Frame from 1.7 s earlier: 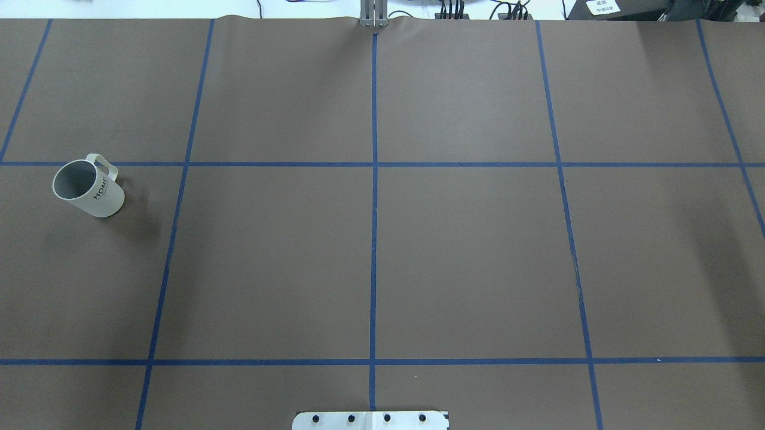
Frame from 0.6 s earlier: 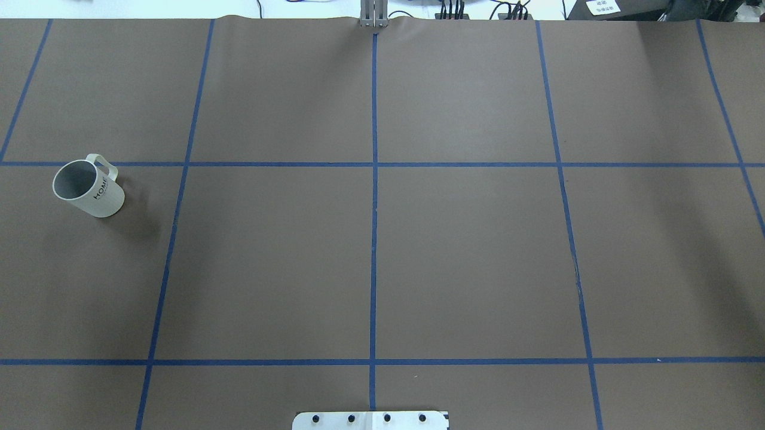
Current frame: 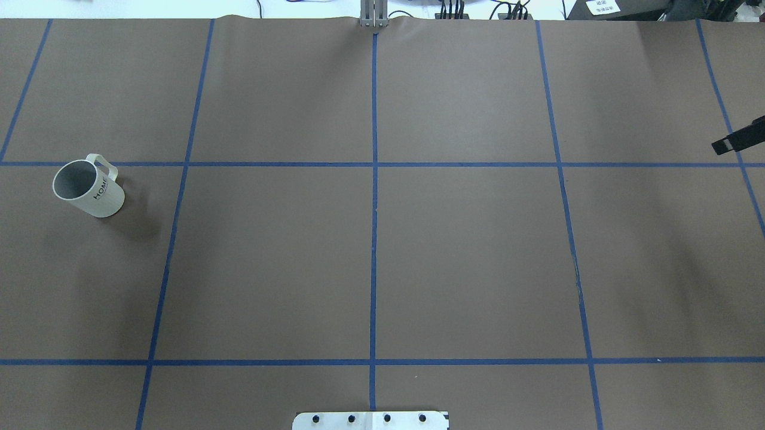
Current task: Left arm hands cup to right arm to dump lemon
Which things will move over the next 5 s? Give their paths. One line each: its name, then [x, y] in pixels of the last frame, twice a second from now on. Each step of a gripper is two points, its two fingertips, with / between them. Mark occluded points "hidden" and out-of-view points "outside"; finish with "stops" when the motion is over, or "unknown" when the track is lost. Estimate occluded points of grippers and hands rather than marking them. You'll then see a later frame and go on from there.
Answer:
white mug: [90, 188] [90, 188] [90, 188] [90, 187] [94, 183] [105, 169] [152, 98] [224, 44] [291, 44] [324, 53] [352, 75]
robot's left gripper: outside outside/[11, 158] [25, 160]/[68, 163] [44, 170]/[74, 172] [64, 175]/[65, 175] [69, 166]/[71, 166] [115, 98]/[117, 97] [186, 44]/[187, 43] [256, 48]/[257, 47] [306, 66]/[308, 64] [336, 102]/[337, 100]
robot's right gripper: [714, 149]/[752, 131] [641, 146]/[681, 129] [622, 149]/[662, 132] [622, 150]/[662, 132] [622, 150]/[662, 133] [614, 142]/[654, 124] [579, 119]/[617, 100] [506, 95]/[545, 68] [430, 115]/[468, 80] [379, 143]/[420, 106] [373, 148]/[414, 111]

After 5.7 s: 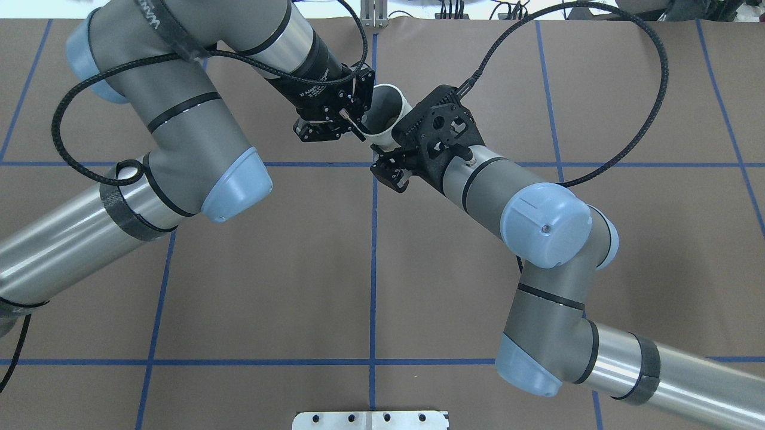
white mug: [390, 118] [393, 123] [394, 124] [391, 131] [394, 133] [418, 114] [459, 90] [533, 95] [618, 110] [703, 125] hidden
robot's left gripper: [362, 134]/[363, 133] [367, 140]/[369, 138] [368, 142]/[370, 140] [360, 146]/[377, 131] [309, 126]/[354, 84] [241, 118]/[287, 87] [161, 132]/[207, 124] [44, 135]/[86, 146] [12, 138]/[53, 153] [11, 137]/[55, 149] [15, 135]/[60, 145]
robot's right gripper: [375, 146]/[417, 109] [376, 150]/[418, 113] [376, 152]/[417, 116] [376, 160]/[410, 125] [381, 162]/[415, 128] [404, 143]/[442, 115] [442, 113]/[483, 92] [485, 109]/[529, 95] [571, 120]/[615, 110] [677, 134]/[718, 126] [754, 144]/outside

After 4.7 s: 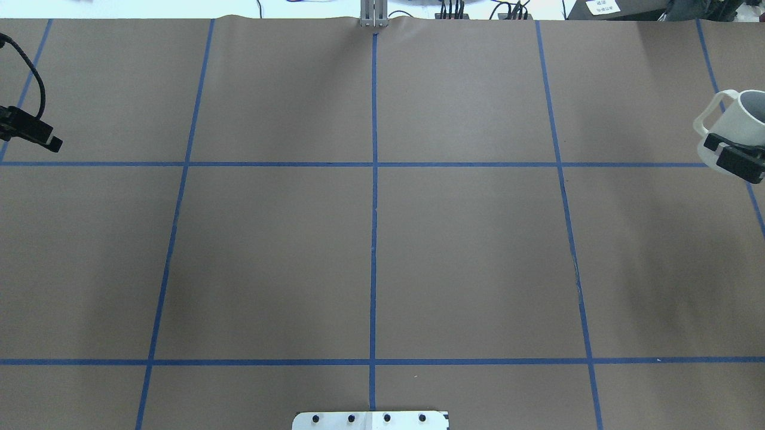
robot's left gripper: [13, 136]/[58, 147] [16, 134]/[61, 144] [21, 129]/[66, 139] [24, 126]/[69, 136] [25, 126]/[70, 136] [26, 127]/[71, 137] [27, 127]/[72, 137] [27, 128]/[72, 138] stops
robot's right gripper: [708, 138]/[747, 133] outside outside outside outside outside outside outside outside outside outside

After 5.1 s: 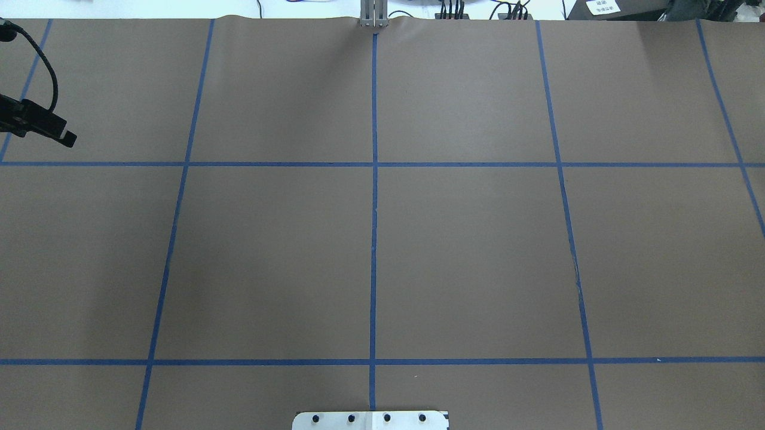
white mug: hidden hidden hidden hidden hidden [711, 43] [618, 52] [522, 72] [452, 80] [412, 78] [386, 76]
robot's left gripper: [27, 135]/[71, 144] [24, 139]/[68, 148] [23, 140]/[68, 149] [24, 138]/[69, 147] [33, 135]/[79, 137] [71, 118]/[117, 106] [119, 114]/[166, 95] [162, 106]/[209, 82] [220, 90]/[266, 61] [245, 86]/[291, 56] [264, 83]/[310, 53]
robot's right gripper: outside outside outside outside [730, 69]/[753, 59] [643, 51]/[670, 40] [565, 78]/[592, 58] [497, 96]/[524, 71] [434, 104]/[466, 80] [391, 102]/[425, 79] [364, 99]/[399, 76]

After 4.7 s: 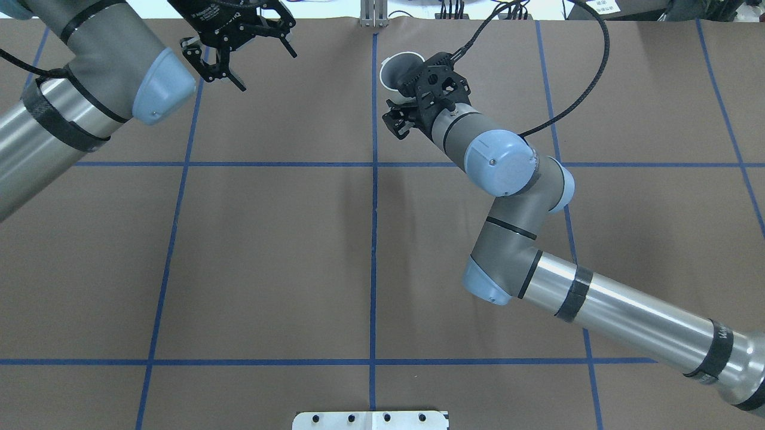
white mug: [403, 78] [374, 76] [357, 83] [352, 89] [353, 92] [355, 92] [357, 93] [358, 93] [359, 94] [358, 96] [350, 96]
robot's left gripper: [252, 82]/[298, 52] [274, 89]/[320, 60] [302, 106]/[345, 77] [314, 106]/[343, 85] [322, 103]/[337, 93] [329, 99]/[335, 95] [332, 97]/[335, 96] [333, 98]/[334, 97] [332, 98]/[334, 97] [330, 98]/[332, 96] [322, 97]/[324, 96]
robot's right gripper: [378, 101]/[412, 78] [357, 99]/[392, 76] [344, 105]/[380, 82] [340, 111]/[376, 88] [340, 112]/[376, 89] [341, 112]/[377, 89] [343, 116]/[383, 90] [349, 118]/[389, 91] [345, 129]/[386, 101] [354, 147]/[396, 117] [376, 129]/[420, 102]

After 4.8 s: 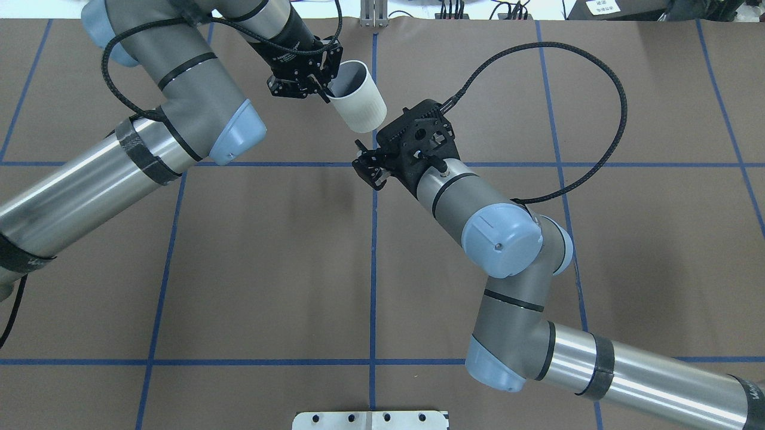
white mug: [356, 97] [338, 96] [298, 109] [233, 134] [141, 169] [89, 191] [85, 197] [81, 202] stops
robot's left gripper: [326, 97]/[328, 96] [311, 95]/[313, 94] [282, 100]/[284, 99] [202, 128]/[204, 128] [99, 164]/[101, 165] [53, 184]/[55, 184] [51, 185]/[58, 187] [18, 172]/[59, 181] outside outside outside
robot's right gripper: [364, 139]/[408, 110] [412, 114]/[454, 90] [461, 115]/[502, 96] [500, 124]/[544, 108] [549, 109]/[597, 97] [651, 88]/[698, 78] [727, 102]/outside [756, 131]/outside outside outside outside

